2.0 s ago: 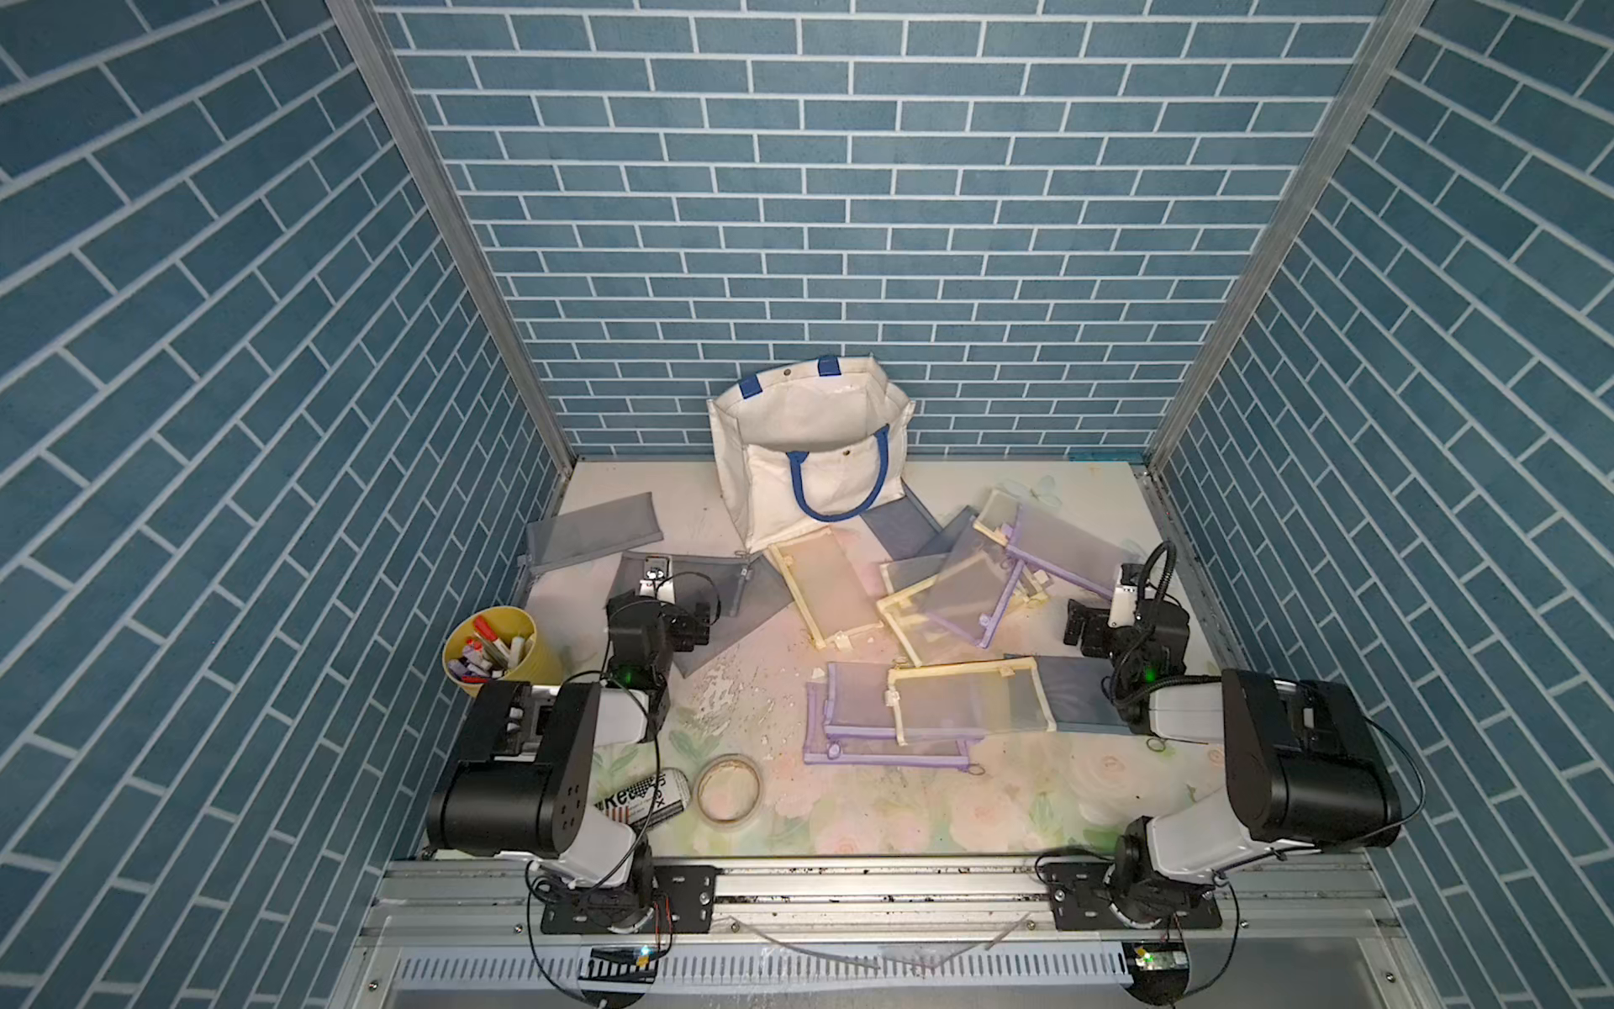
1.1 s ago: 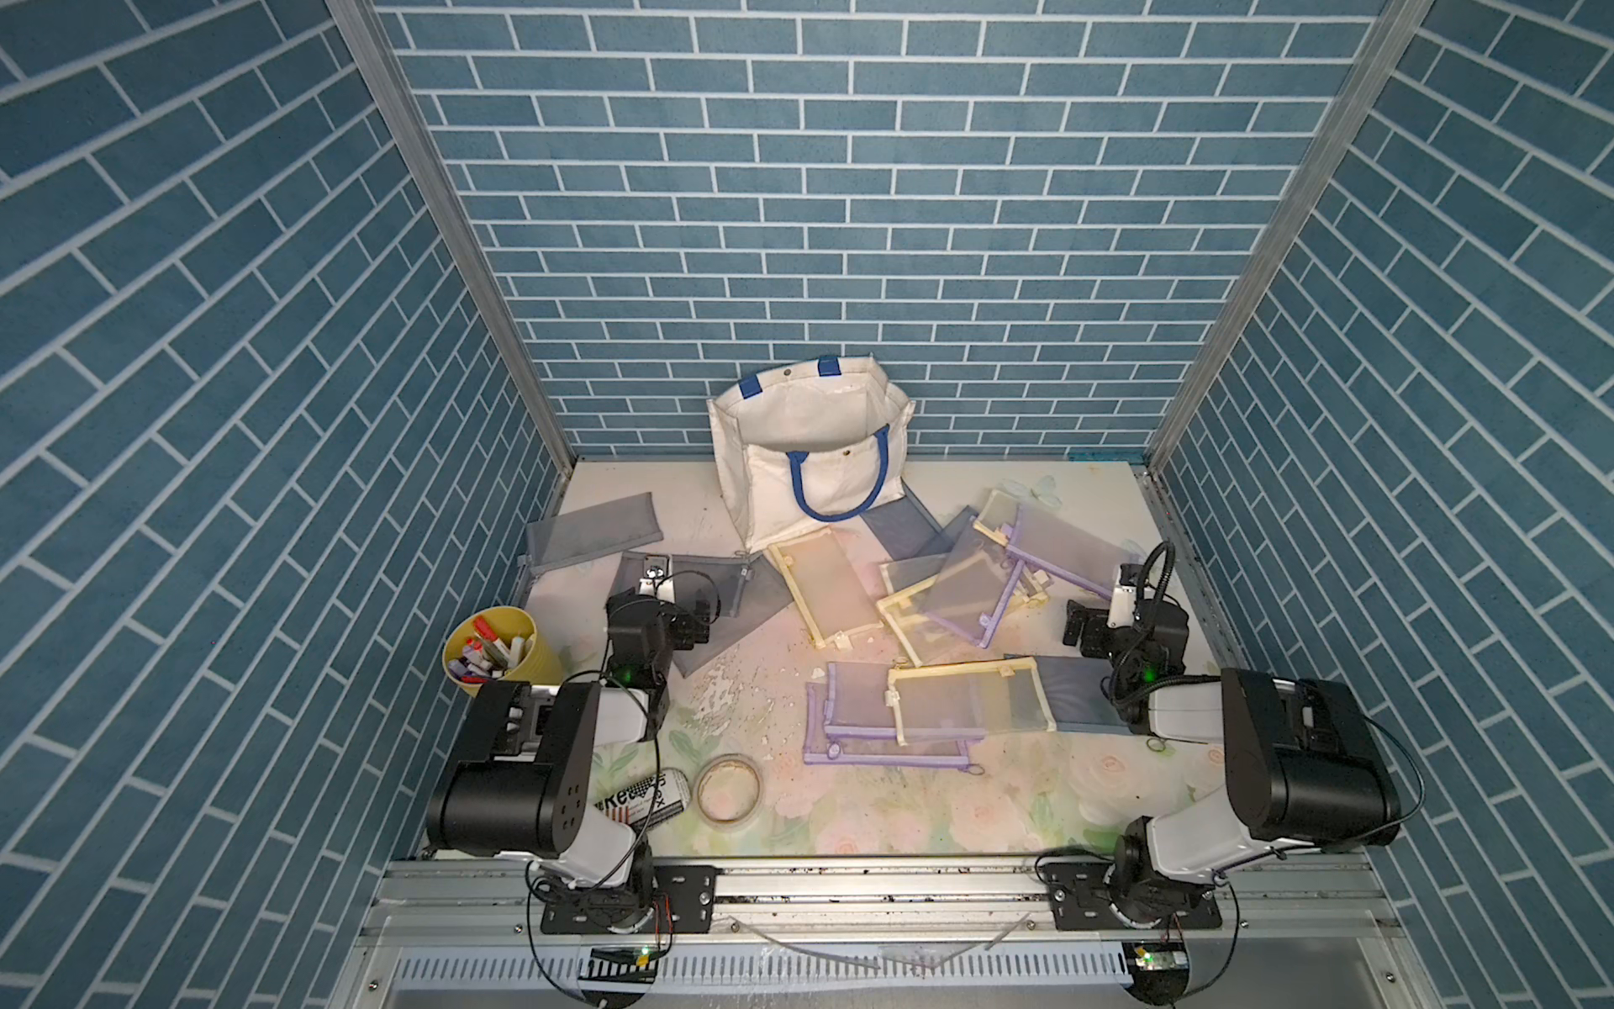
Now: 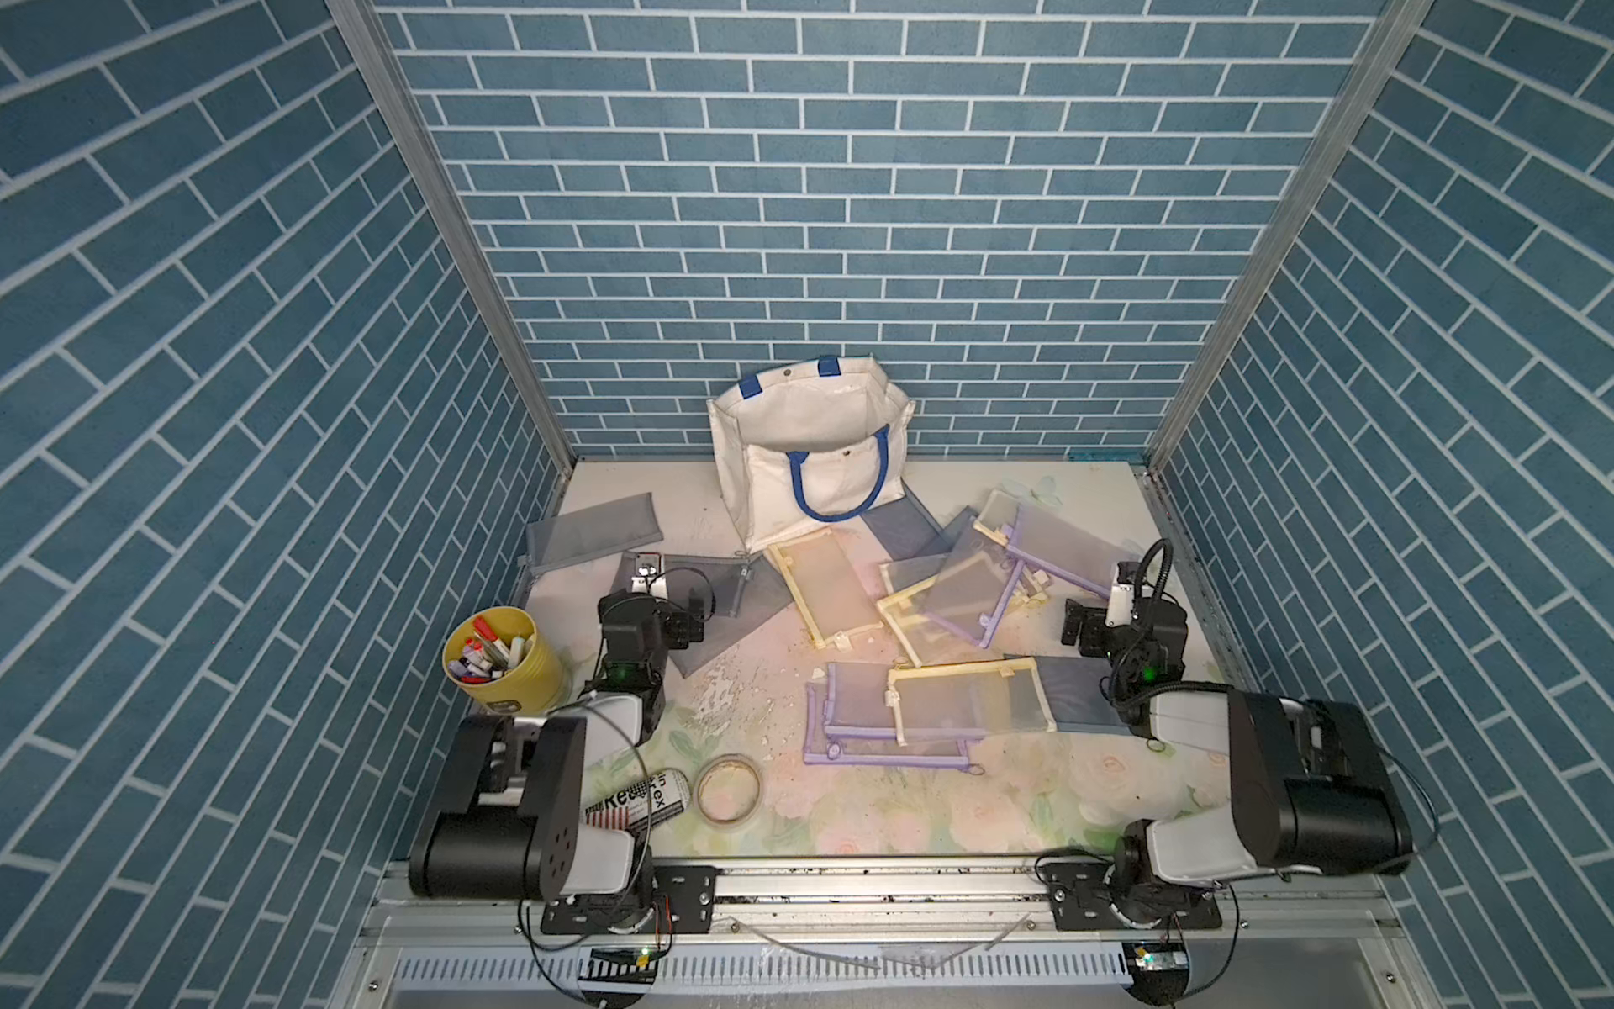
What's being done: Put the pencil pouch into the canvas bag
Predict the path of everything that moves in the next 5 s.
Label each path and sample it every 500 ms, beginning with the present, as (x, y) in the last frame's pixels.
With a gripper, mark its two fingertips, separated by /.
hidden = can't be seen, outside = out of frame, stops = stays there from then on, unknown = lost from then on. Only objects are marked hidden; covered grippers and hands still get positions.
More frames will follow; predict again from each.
purple mesh pouch: (968, 595) (968, 595) (968, 595) (971, 598) (973, 600) (986, 598) (991, 570) (963, 542) (903, 446) (853, 371) (845, 386)
robot's left gripper: (629, 592)/(692, 593) (738, 557)/(801, 552) (907, 598)/(958, 592) (923, 570)/(962, 562) (940, 584)/(968, 577) (964, 611)/(976, 607) (927, 597)/(971, 579) (935, 564)/(971, 542) (936, 535)/(937, 534) (867, 363)/(868, 363) (801, 394)/(802, 395)
robot's right gripper: (1067, 602)/(1127, 606) (1041, 529)/(1108, 540) (1019, 588)/(1061, 624) (998, 574)/(1022, 603) (994, 589)/(1012, 613) (999, 587)/(1002, 590) (1011, 564)/(1012, 565) (982, 540)/(982, 541) (966, 534)/(969, 542) (975, 540)/(1005, 558) (970, 543)/(1001, 563)

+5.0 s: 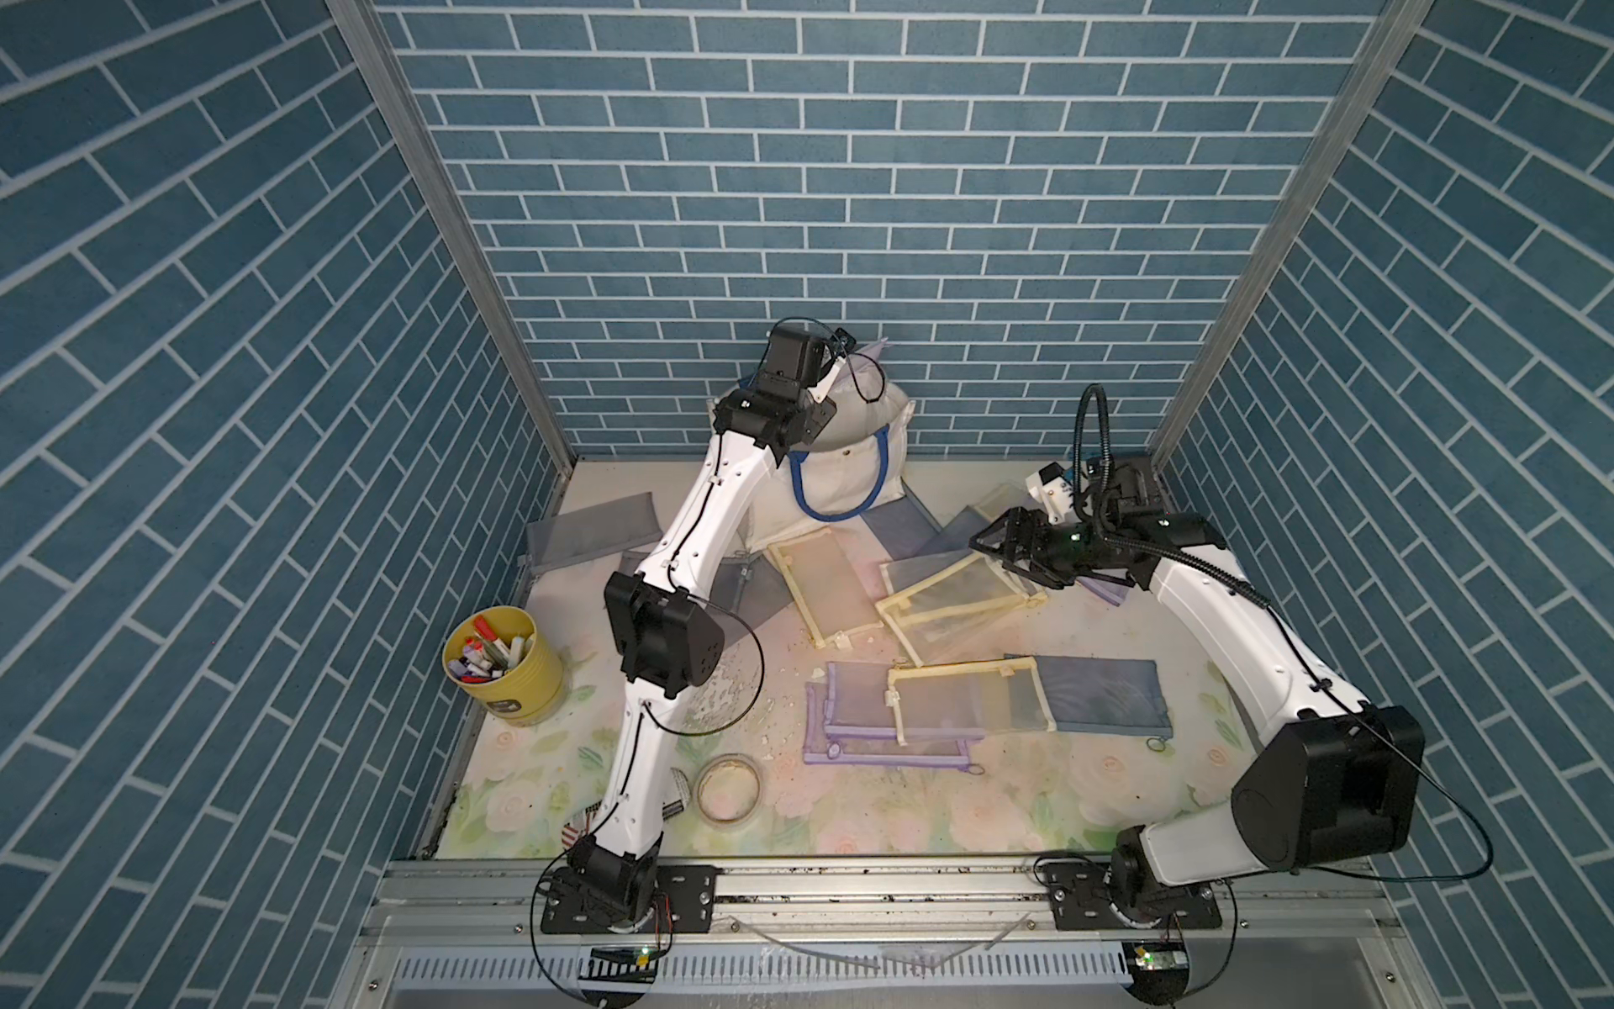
yellow mesh pouch: (956, 608) (956, 608) (956, 608) (956, 608) (957, 609) (963, 612) (975, 596) (986, 580) (953, 527) (895, 444) (837, 361)
robot's left gripper: (801, 394)/(802, 395) (786, 406)/(813, 429) (810, 397)/(860, 431) (905, 556)/(949, 565) (922, 567)/(959, 571) (931, 599)/(959, 599) (951, 596)/(966, 593) (887, 524)/(922, 512) (905, 509)/(931, 500) (916, 491)/(917, 491) (842, 356)/(844, 357)
robot's right gripper: (970, 543)/(1001, 563) (972, 534)/(1005, 554) (980, 535)/(1015, 555) (992, 591)/(1018, 620) (987, 598)/(1007, 626) (984, 601)/(997, 623) (989, 604)/(990, 605) (996, 562)/(997, 562) (960, 508)/(960, 508) (955, 499)/(959, 507) (969, 528)/(1000, 547)

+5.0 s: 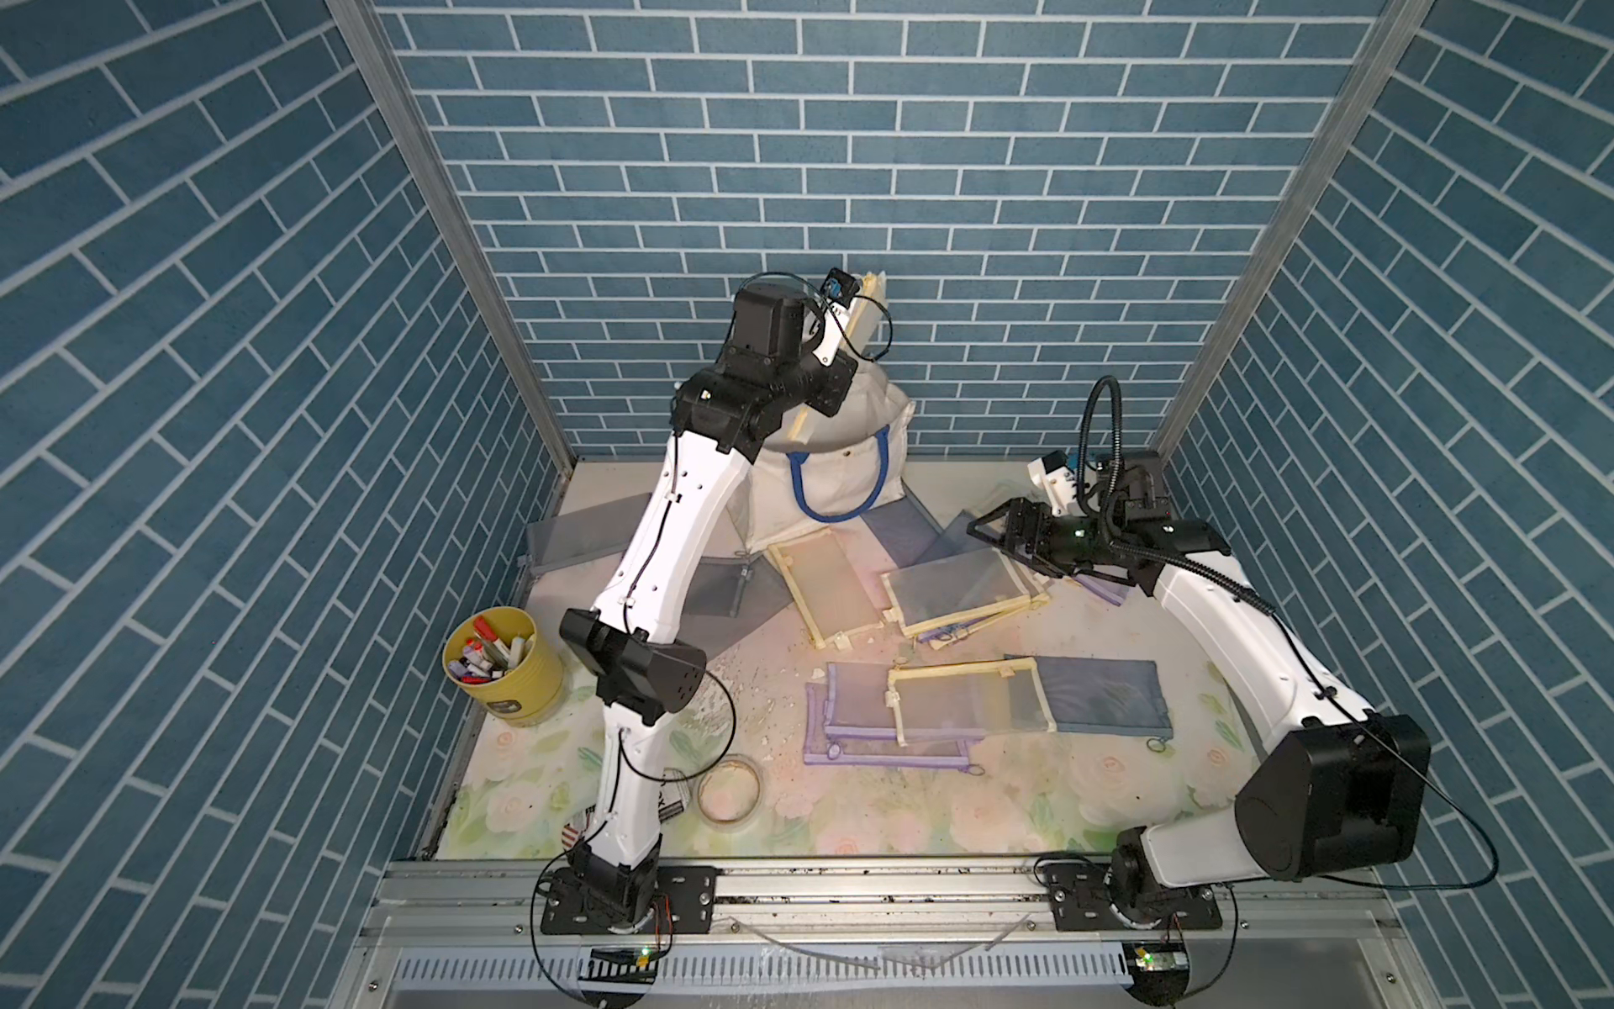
yellow mesh pouch: (837, 361) (844, 389) (850, 411) hidden hidden hidden hidden hidden hidden hidden hidden
blue mesh pouch: (910, 535) (910, 535) (910, 535) (910, 535) (910, 535) (912, 539) (918, 559) (924, 575) (927, 575) stops
yellow mesh pouch: (961, 590) (961, 590) (961, 590) (961, 590) (961, 590) (967, 597) (997, 631) (1022, 659) (1025, 662) stops
yellow mesh pouch: (971, 699) (971, 699) (971, 699) (971, 699) (971, 699) (973, 706) (982, 740) (989, 767) stops
purple mesh pouch: (903, 699) (903, 699) (903, 699) (903, 699) (903, 699) (904, 703) (910, 721) (915, 737) stops
purple mesh pouch: (888, 724) (888, 724) (888, 724) (888, 724) (888, 724) (888, 727) (892, 744) (895, 757) stops
blue mesh pouch: (953, 563) (953, 563) (953, 563) (953, 563) (953, 563) (958, 570) (984, 606) (1004, 635) stops
robot's left gripper: (842, 356)/(844, 357) (825, 398)/(826, 400) (806, 397)/(838, 430) (778, 375)/(838, 399) (775, 535)/(830, 535) (786, 571)/(836, 564) (784, 594)/(833, 587) (838, 609)/(885, 603) (877, 597)/(916, 583) (900, 593)/(931, 578) (922, 583)/(926, 580)
robot's right gripper: (969, 528)/(1000, 547) (982, 526)/(1020, 544) (983, 500)/(1024, 519) (945, 496)/(980, 512) (901, 504)/(926, 518) (913, 539)/(940, 552) (932, 583)/(960, 596) (941, 576)/(972, 589) (957, 542)/(983, 557) (947, 548)/(968, 561) (946, 560)/(961, 570)

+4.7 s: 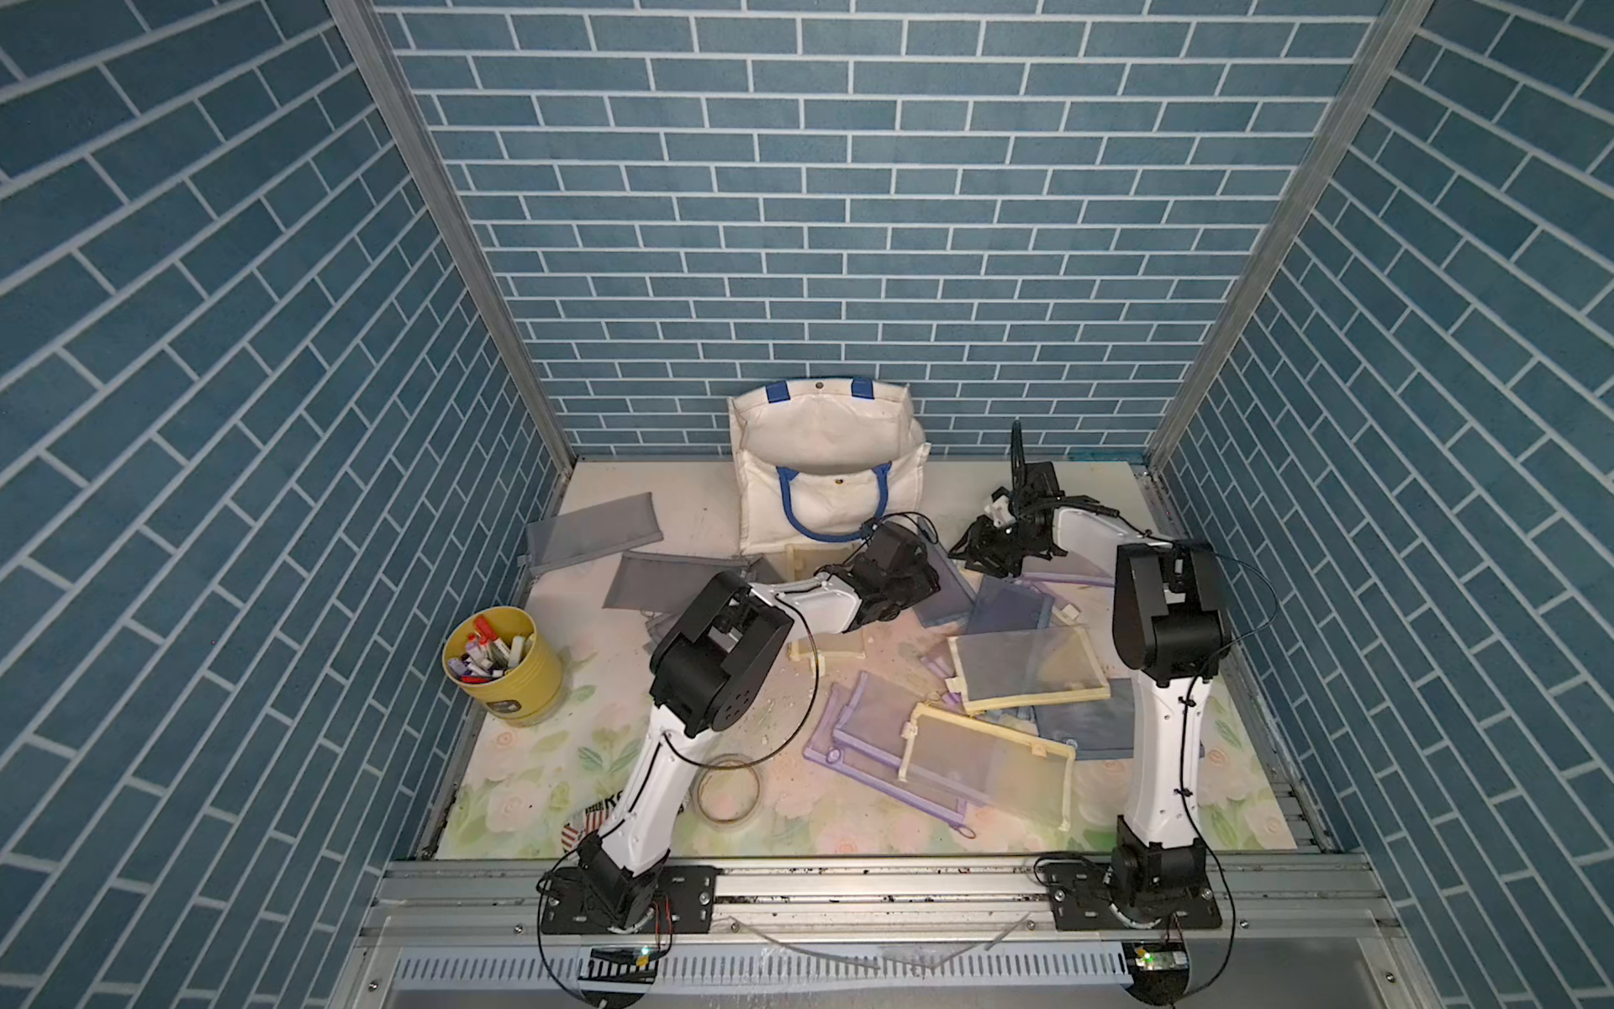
blue mesh pouch: (931, 575) (943, 568) (956, 561) (941, 498) (886, 373) (860, 431) (860, 462) hidden hidden hidden hidden
robot's left gripper: (908, 591)/(937, 575) (926, 581)/(926, 580) (956, 552)/(957, 551) (950, 497)/(952, 497) (851, 395)/(852, 396) (835, 453)/(836, 454) (811, 422)/(833, 458) (777, 442)/(846, 470) (782, 627)/(832, 614) (774, 622)/(802, 598) (793, 604)/(809, 590)
robot's right gripper: (947, 556)/(962, 566) (946, 558)/(968, 573) (971, 502)/(1000, 523) (986, 513)/(1016, 536) (1002, 528)/(1037, 551) (1010, 536)/(1047, 557) (1003, 536)/(1041, 555) (979, 560)/(1016, 575) (916, 592)/(949, 605) (889, 578)/(922, 595) (870, 569)/(896, 585)

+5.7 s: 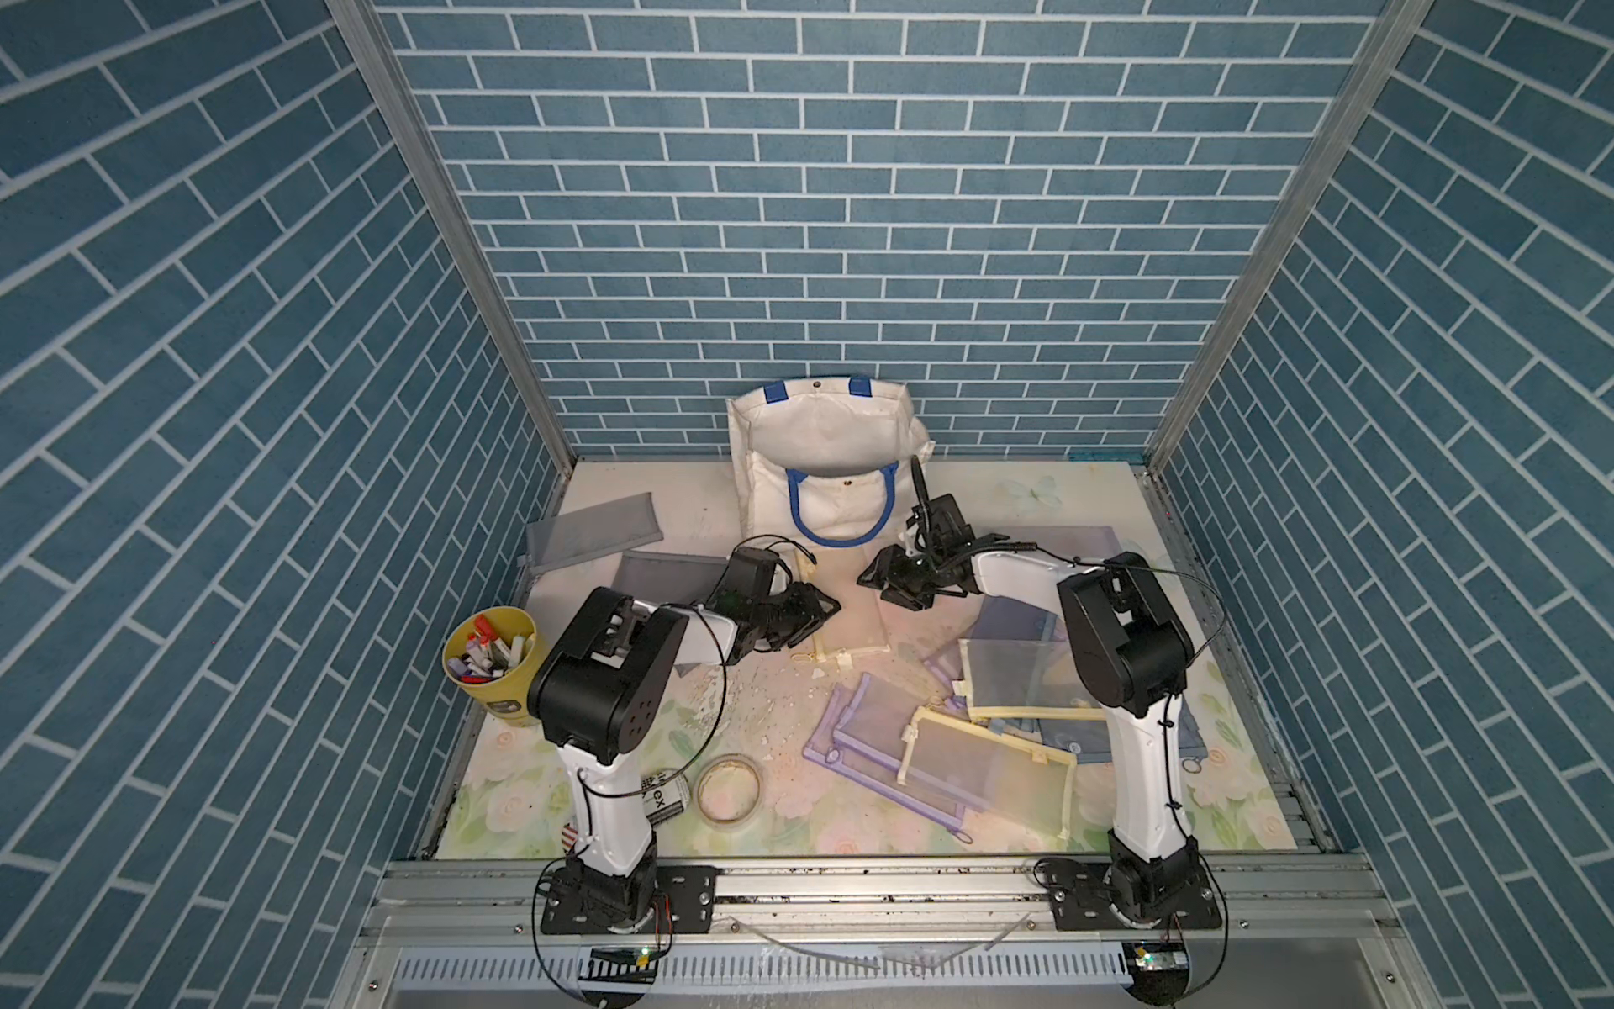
yellow mesh pouch: (845, 600) (842, 603) (852, 600) (850, 591) (849, 581) (840, 560) (834, 551) (834, 512) (846, 430) (851, 409) hidden
robot's left gripper: (822, 620)/(839, 606) (796, 637)/(822, 622) (817, 626)/(833, 616) (828, 622)/(829, 621) (798, 585)/(835, 566) (789, 565)/(826, 549) (792, 551)/(818, 539) (803, 510)/(804, 509) (822, 367)/(823, 369) (843, 412)/(844, 413) (824, 423)/(840, 450)
robot's right gripper: (857, 582)/(879, 596) (855, 588)/(876, 602) (856, 594)/(874, 607) (870, 620)/(871, 621) (873, 592)/(874, 593) (855, 570)/(855, 570) (840, 559)/(841, 560) (839, 543)/(856, 550) (895, 552)/(937, 557) (938, 564)/(982, 572) (939, 567)/(983, 573)

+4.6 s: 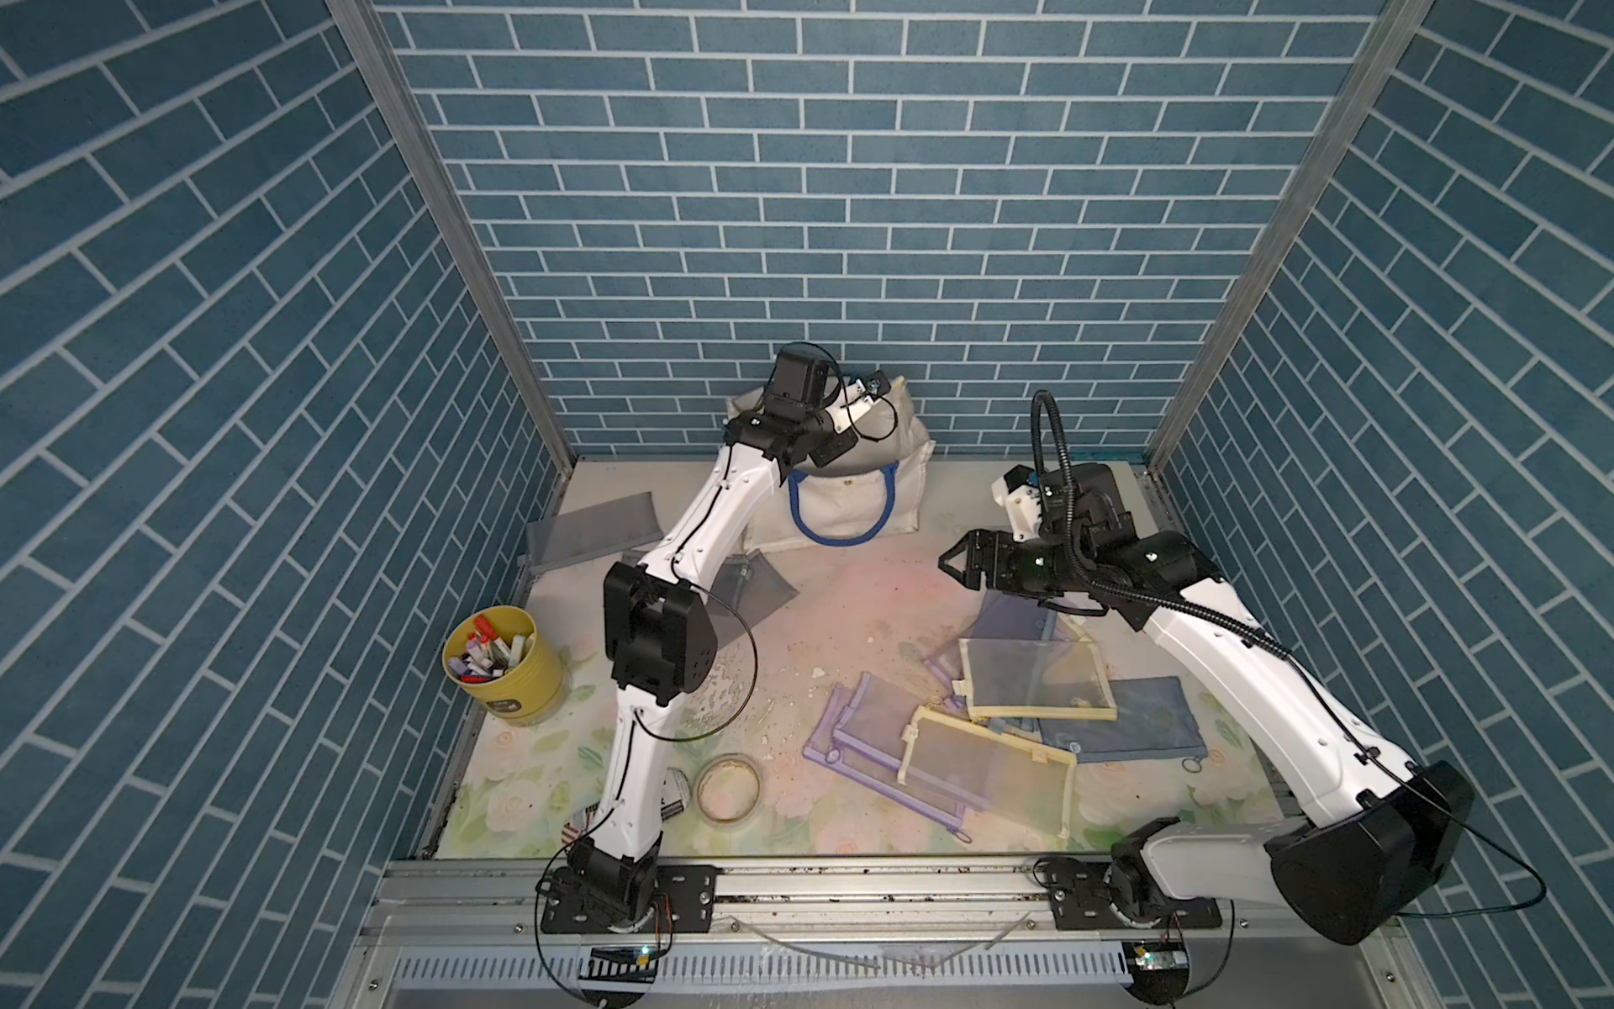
grey mesh pouch: (678, 583) (678, 583) (678, 583) (678, 583) (679, 584) (681, 591) (750, 608) (798, 620) stops
grey mesh pouch: (721, 613) (721, 613) (721, 613) (721, 613) (721, 613) (721, 613) (740, 626) (790, 618) (819, 606) stops
robot's left gripper: (841, 419)/(842, 420) (821, 414)/(844, 450) (739, 413)/(802, 434) (634, 525)/(686, 502) (632, 525)/(677, 503) (646, 557)/(691, 533) (686, 607)/(731, 581) (760, 645)/(803, 620) (768, 636)/(798, 619) (774, 642)/(797, 628) (784, 646)/(802, 634)
robot's right gripper: (940, 563)/(984, 571) (936, 566)/(980, 573) (923, 560)/(970, 570) (889, 570)/(936, 579) (900, 563)/(947, 572) (902, 564)/(949, 573) (889, 567)/(935, 577) (865, 598)/(906, 616) (848, 606)/(875, 619) (832, 597)/(854, 609) (822, 605)/(840, 614)

